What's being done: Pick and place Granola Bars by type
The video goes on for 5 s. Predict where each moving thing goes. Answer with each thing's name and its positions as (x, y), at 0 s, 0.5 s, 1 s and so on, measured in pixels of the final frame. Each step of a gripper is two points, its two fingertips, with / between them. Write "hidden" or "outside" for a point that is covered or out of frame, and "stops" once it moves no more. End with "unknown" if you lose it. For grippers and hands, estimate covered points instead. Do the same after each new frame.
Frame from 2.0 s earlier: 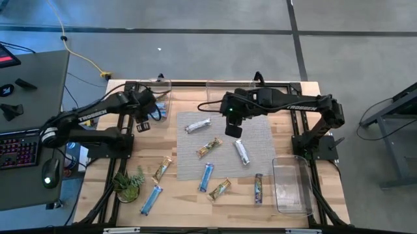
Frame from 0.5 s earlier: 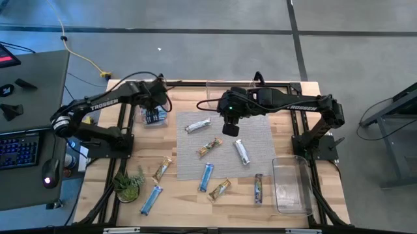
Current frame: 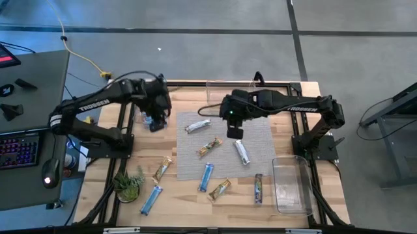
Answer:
gold granola bar: (162, 169) (162, 169) (162, 169) (163, 169) (164, 170) (187, 131) (211, 91) (212, 86) (213, 88) (216, 92) (220, 97)
robot's left gripper: (165, 116)/(166, 124) (162, 145)/(165, 152) (160, 160)/(164, 167) (162, 163)/(166, 169) (166, 167)/(167, 169) (198, 131)/(199, 133) (218, 89)/(218, 91) (217, 82)/(218, 84) (217, 85)/(218, 87) (216, 85)/(218, 89) (216, 77)/(217, 82)
robot's right gripper: (227, 120)/(227, 115) (232, 139)/(232, 134) (230, 142)/(229, 137) (228, 142)/(228, 137) (228, 142)/(227, 137) (238, 143)/(237, 138) (241, 135)/(241, 130) stops

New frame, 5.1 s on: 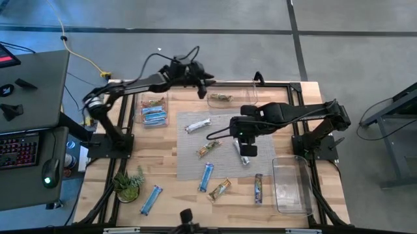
white granola bar: (198, 125) (198, 125) (198, 125) (199, 125) (204, 123) (209, 121) (226, 100) (226, 97) (226, 101) (225, 105) (225, 105)
robot's left gripper: (214, 77)/(215, 82) (192, 110)/(193, 114) (196, 123)/(197, 127) (193, 122)/(195, 130) (193, 124)/(195, 130) (201, 124)/(202, 128) (218, 97)/(219, 102) (219, 97)/(220, 101) (219, 97)/(220, 101) (220, 93)/(220, 99) (222, 80)/(223, 86)

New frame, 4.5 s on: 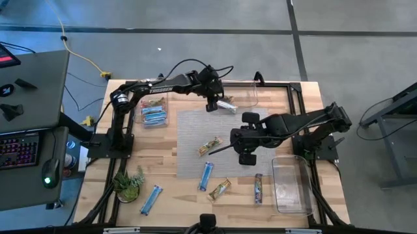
robot's left gripper: (220, 93)/(220, 99) (222, 80)/(223, 86) (217, 72)/(218, 78) (205, 87)/(205, 93) (188, 84)/(187, 91) (181, 95)/(181, 102) (173, 100)/(176, 105) stops
robot's right gripper: (238, 142)/(238, 137) (238, 140)/(240, 136) (238, 147)/(243, 141) (240, 154)/(246, 148) (245, 155)/(250, 150) (243, 154)/(248, 150) (237, 152)/(242, 148) (238, 151)/(243, 148) (231, 147)/(232, 145) (221, 93)/(222, 91) (233, 91)/(235, 90)

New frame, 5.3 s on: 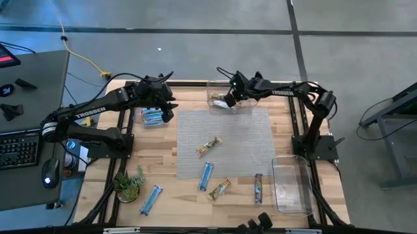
gold granola bar: (209, 147) (209, 147) (209, 147) (209, 147) (209, 147) (210, 145) (210, 142) (210, 138) (210, 136) hidden hidden
robot's right gripper: (235, 95)/(237, 94) (230, 95)/(233, 93) (207, 121)/(206, 117) (205, 141)/(204, 136) (205, 153)/(202, 144) (204, 151)/(201, 143) (207, 152)/(205, 145) (206, 149)/(205, 145) (208, 123)/(208, 120) (235, 86)/(237, 84) (237, 91)/(240, 89)

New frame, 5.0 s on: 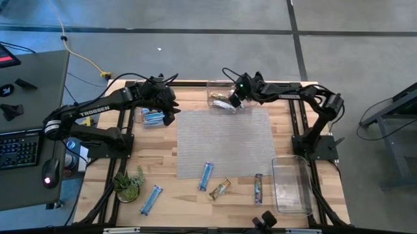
gold granola bar: (220, 190) (220, 190) (220, 190) (220, 190) (220, 189) (221, 188) (216, 162) (223, 111) (227, 93) (223, 98) (222, 98)
robot's right gripper: (237, 91)/(240, 89) (234, 93)/(238, 89) (216, 128)/(216, 121) (220, 193)/(216, 187) (219, 196)/(215, 189) (217, 194)/(214, 189) (210, 180)/(209, 177) (220, 99)/(221, 96) (226, 96)/(227, 93) (222, 96)/(224, 91) (209, 152)/(207, 145)

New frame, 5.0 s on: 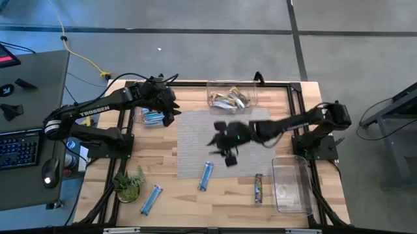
blue granola bar: (151, 200) (151, 200) (151, 200) (151, 200) (151, 200) (151, 200) (151, 200) (151, 200) (151, 200) (154, 199) (166, 191)
robot's left gripper: (180, 107)/(181, 113) (169, 136)/(170, 140) (157, 172)/(160, 177) (154, 188)/(158, 192) (150, 193)/(154, 197) (151, 194)/(154, 199) (149, 198)/(151, 203) (144, 201)/(148, 207) (150, 194)/(156, 202) (149, 193)/(155, 200) (158, 192)/(159, 195)
robot's right gripper: (209, 152)/(207, 145) (211, 163)/(209, 156) (211, 158)/(209, 151) (210, 157)/(209, 150) (210, 157)/(208, 150) (210, 157)/(209, 150) (210, 157)/(209, 150) (210, 157)/(209, 150) (210, 157)/(209, 150) (210, 157)/(209, 150) (205, 158)/(204, 150)

